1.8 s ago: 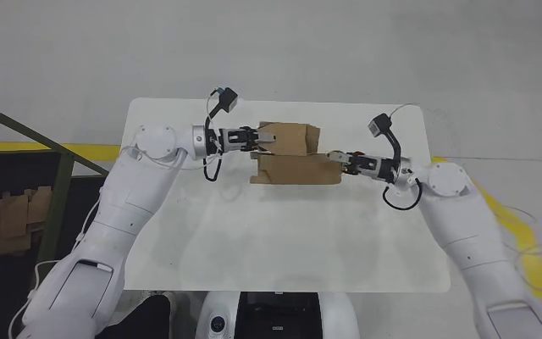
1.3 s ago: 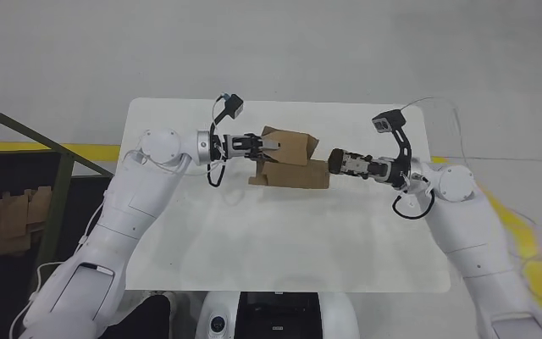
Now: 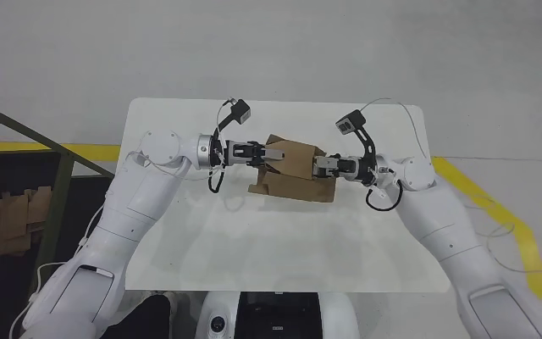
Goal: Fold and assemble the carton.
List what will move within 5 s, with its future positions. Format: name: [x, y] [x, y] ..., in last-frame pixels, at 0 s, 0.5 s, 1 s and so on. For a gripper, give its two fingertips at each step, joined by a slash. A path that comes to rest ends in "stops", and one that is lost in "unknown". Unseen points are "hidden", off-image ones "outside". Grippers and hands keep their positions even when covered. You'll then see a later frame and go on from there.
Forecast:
brown cardboard carton: [295, 170] [307, 169] [302, 169] [304, 168] [303, 167] [300, 166] [299, 167] [301, 169] [302, 173] [295, 184] [295, 183]
robot's left gripper: [285, 155]/[285, 155] [284, 154]/[284, 154] [285, 155]/[285, 155] [285, 155]/[285, 155] [277, 157]/[281, 149] [277, 154]/[276, 148] [286, 158]/[291, 157] [281, 153]/[284, 149] [274, 144]/[276, 136] [275, 142]/[279, 134] [279, 143]/[283, 136]
robot's right gripper: [318, 161]/[298, 165] [318, 156]/[299, 160] [306, 159]/[300, 160] [301, 159]/[301, 159] [298, 158]/[298, 158] [295, 158]/[295, 158] [292, 158]/[292, 158] [297, 158]/[297, 158] [297, 164]/[297, 164] [288, 178]/[288, 178] [287, 178]/[287, 178]

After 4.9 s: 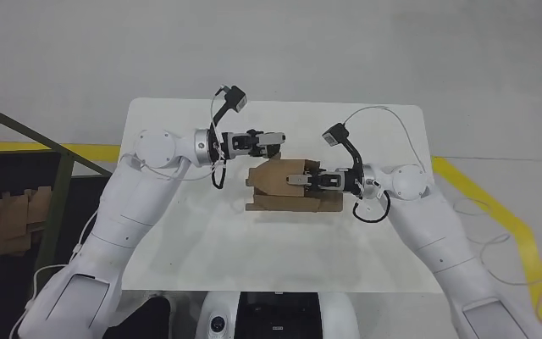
brown cardboard carton: [293, 186] [301, 172] [307, 158] [312, 149] [311, 146] [308, 141] [309, 137] [307, 137] [306, 137] [313, 145] [320, 149]
robot's left gripper: [279, 145]/[284, 138] [278, 141]/[282, 135] [280, 150]/[282, 142] [282, 155]/[282, 147] [287, 159]/[290, 152] [289, 162]/[293, 156] [290, 162]/[294, 156] [289, 162]/[293, 156] [289, 163]/[293, 158] [279, 155]/[281, 146] [252, 128]/[251, 131]
robot's right gripper: [286, 179]/[286, 179] [298, 162]/[298, 162] [306, 149]/[306, 149] [312, 136]/[312, 136] [310, 133]/[309, 133] [308, 132]/[308, 132] [302, 137]/[302, 137] [298, 140]/[298, 140] [297, 140]/[297, 140] [306, 138]/[306, 138] [318, 143]/[318, 143]

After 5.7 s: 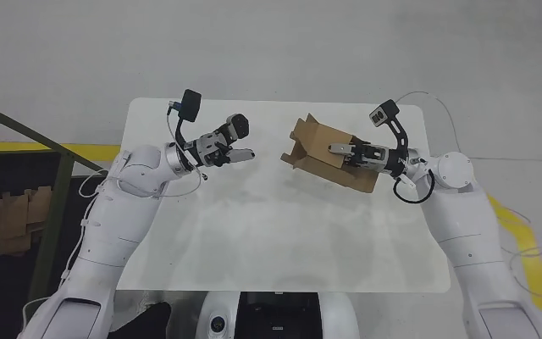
brown cardboard carton: [330, 154] [330, 154] [330, 154] [330, 154] [328, 155] [323, 158] [317, 162] [315, 165] [314, 168] [311, 171] [310, 174]
robot's left gripper: [247, 121]/[252, 156] [243, 113]/[254, 155] [251, 122]/[264, 171] [248, 133]/[256, 187] [249, 135]/[257, 189] [267, 154]/[266, 207] [282, 172]/[272, 226] [288, 174]/[274, 230] [285, 171]/[272, 228] stops
robot's right gripper: [328, 147]/[328, 147] [328, 147]/[328, 147] [328, 147]/[328, 147] [328, 147]/[328, 147] [328, 147]/[328, 147] [316, 155]/[316, 155] [312, 155]/[312, 155] [308, 160]/[308, 160] [307, 164]/[307, 164] [303, 171]/[303, 171] [301, 175]/[301, 175]

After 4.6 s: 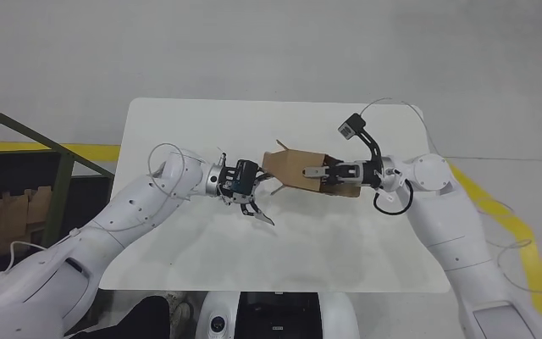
robot's left gripper: [287, 170]/[273, 226] [288, 169]/[275, 226] [286, 164]/[275, 221] [287, 175]/[283, 203] [283, 169]/[279, 197] [280, 164]/[278, 190] [285, 160]/[283, 187] [288, 162]/[286, 190] [285, 154]/[283, 193] [262, 129]/[265, 187] [277, 145]/[271, 203]
robot's right gripper: [303, 172]/[303, 172] [301, 174]/[301, 174] [301, 174]/[301, 174] [301, 175]/[301, 175] [301, 176]/[301, 176] [301, 177]/[301, 177] [301, 178]/[301, 178] [300, 177]/[300, 177] [302, 177]/[302, 177] [305, 178]/[305, 178] [306, 185]/[306, 185]

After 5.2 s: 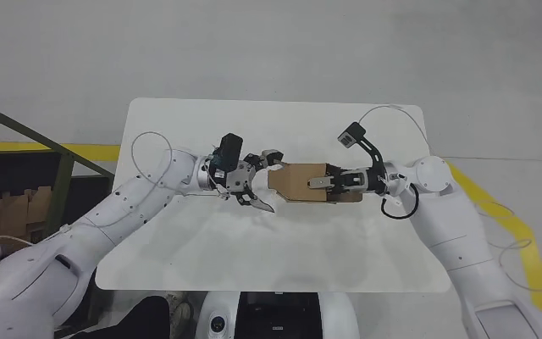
robot's left gripper: [282, 154]/[273, 213] [280, 165]/[265, 225] [287, 176]/[267, 235] [291, 174]/[271, 233] [291, 170]/[273, 229] [273, 150]/[263, 205] [264, 142]/[265, 179] [265, 147]/[266, 182] [273, 158]/[273, 180] [278, 167]/[279, 188] [288, 166]/[294, 188]

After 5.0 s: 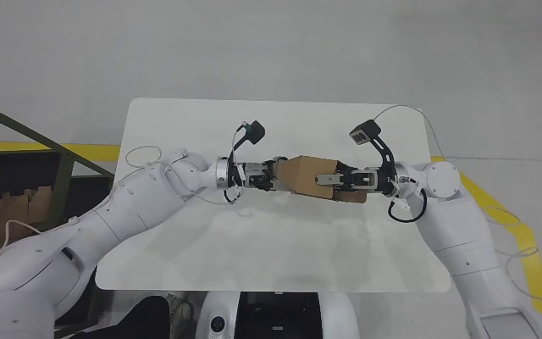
robot's left gripper: [288, 166]/[294, 188] [294, 166]/[301, 188] [292, 167]/[297, 189] [270, 158]/[269, 180] [274, 147]/[281, 162] [287, 160]/[295, 179] [292, 155]/[303, 173] [292, 151]/[301, 168] [271, 146]/[273, 161] [269, 148]/[273, 170] [260, 137]/[279, 155]

